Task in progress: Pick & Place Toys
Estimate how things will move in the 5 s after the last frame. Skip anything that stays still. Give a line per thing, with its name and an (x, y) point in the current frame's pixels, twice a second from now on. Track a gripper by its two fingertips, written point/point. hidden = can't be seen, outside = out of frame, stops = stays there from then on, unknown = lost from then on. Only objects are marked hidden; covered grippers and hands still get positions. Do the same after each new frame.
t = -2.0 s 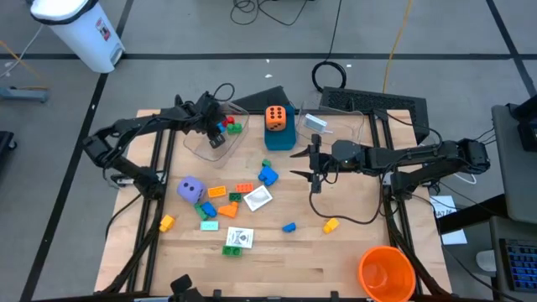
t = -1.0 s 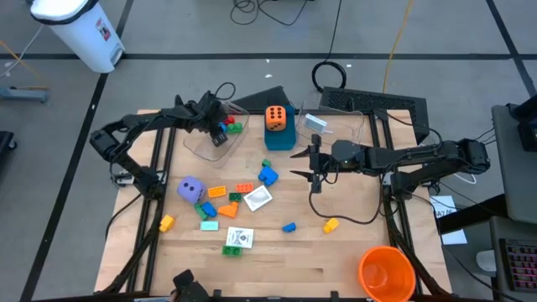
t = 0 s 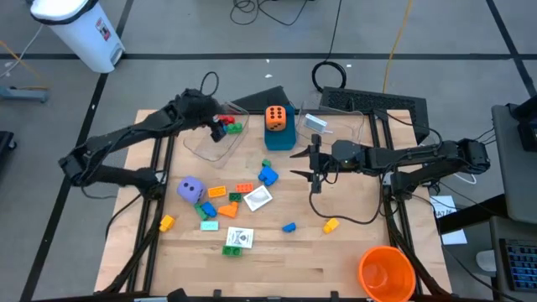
robot's left gripper: (221, 108)/(228, 119) (234, 112)/(240, 125) (241, 121)/(246, 135) (245, 124)/(250, 139) (248, 134)/(251, 149) (245, 154)/(246, 169) (235, 168)/(236, 181) (231, 173)/(234, 186) (234, 192)/(233, 205) (230, 207)/(227, 220) (232, 203)/(229, 217)

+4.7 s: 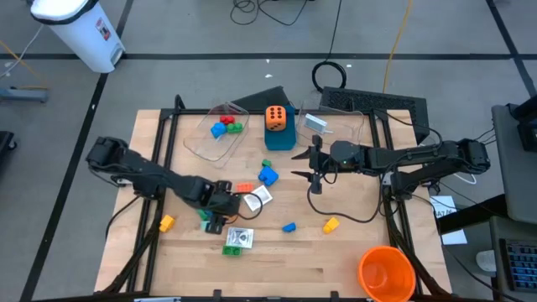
orange toy block: (228, 212) (229, 213) (230, 213) (231, 214) (232, 212) (237, 195) (243, 175) (250, 158) (261, 152) (272, 146) (281, 141)
robot's left gripper: (231, 205)/(228, 219) (232, 203)/(229, 217) (231, 206)/(228, 219) (232, 208)/(229, 218) (232, 207)/(230, 216) (235, 207)/(233, 215) (245, 183)/(243, 191) (247, 150)/(246, 159) (264, 136)/(264, 145) (278, 140)/(277, 149) (276, 133)/(275, 141)
robot's right gripper: (292, 171)/(292, 159) (292, 171)/(292, 159) (292, 171)/(292, 159) (292, 171)/(292, 159) (292, 171)/(292, 159) (292, 171)/(292, 159) (291, 171)/(292, 159) (289, 161)/(289, 151) (287, 155)/(287, 147) (287, 158)/(286, 149) (286, 154)/(287, 145)

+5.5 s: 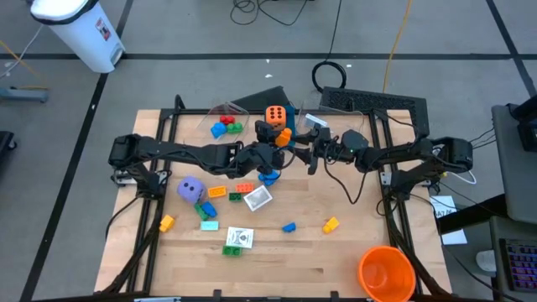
orange toy block: (283, 138) (286, 140) (286, 141) (285, 142) (280, 138) (255, 123) hidden (255, 130) (261, 134) (272, 141) (282, 147)
robot's left gripper: (282, 134)/(281, 142) (287, 139)/(287, 147) (288, 141)/(287, 148) (284, 138)/(284, 145) (281, 137)/(280, 143) (253, 119)/(254, 126) (227, 113)/(230, 120) (245, 121)/(247, 128) (267, 136)/(267, 144) (279, 145)/(278, 153) (282, 141)/(282, 150)

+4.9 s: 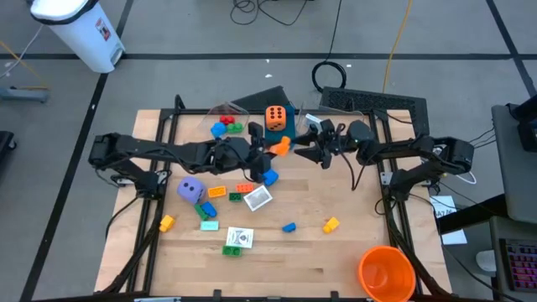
orange toy block: (280, 147) (287, 147) (291, 147) (290, 148) (289, 150) (288, 151) (287, 150) (282, 153) stops
robot's left gripper: (281, 142)/(280, 150) (287, 141)/(287, 149) (292, 142)/(292, 150) (292, 140)/(292, 150) (289, 135)/(291, 153) (286, 140)/(286, 160) (285, 143)/(284, 161) (289, 140)/(288, 158) (293, 146)/(291, 162) (292, 146)/(291, 162) (292, 150)/(291, 157)
robot's right gripper: (294, 150)/(291, 140) (295, 154)/(290, 143) (295, 154)/(290, 144) (293, 151)/(291, 145) (292, 150)/(291, 143) (289, 156)/(288, 149) (289, 154)/(289, 147) (282, 159)/(283, 151) stops

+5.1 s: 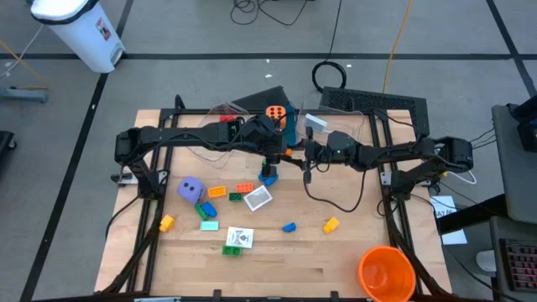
orange toy block: (281, 153) (273, 146) (262, 138) (241, 129) (226, 126) (226, 128) (226, 131) (227, 133) (229, 136) stops
robot's left gripper: (292, 150)/(291, 157) (290, 150)/(289, 157) (269, 131)/(270, 138) (248, 126)/(249, 132) (231, 118)/(234, 123) (224, 121)/(227, 125) (227, 125)/(230, 128) (230, 127)/(234, 131) (228, 125)/(233, 130) (228, 116)/(233, 121) (213, 109)/(218, 114)
robot's right gripper: (282, 158)/(282, 150) (282, 159)/(282, 148) (288, 159)/(289, 146) stops

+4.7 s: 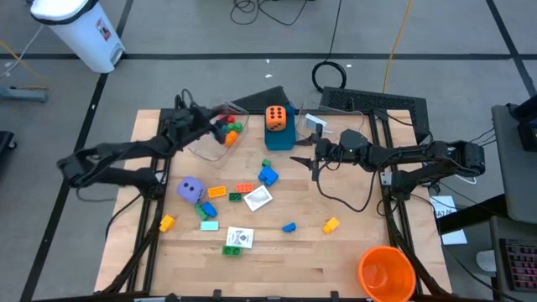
robot's left gripper: (225, 109)/(230, 115) (208, 114)/(213, 120) (222, 136)/(224, 143) (235, 160)/(235, 168) (246, 167)/(246, 174) (248, 167)/(248, 174) (246, 200)/(244, 207) (246, 202)/(245, 209) (245, 203)/(244, 210) (253, 197)/(253, 205) (259, 182)/(260, 190)

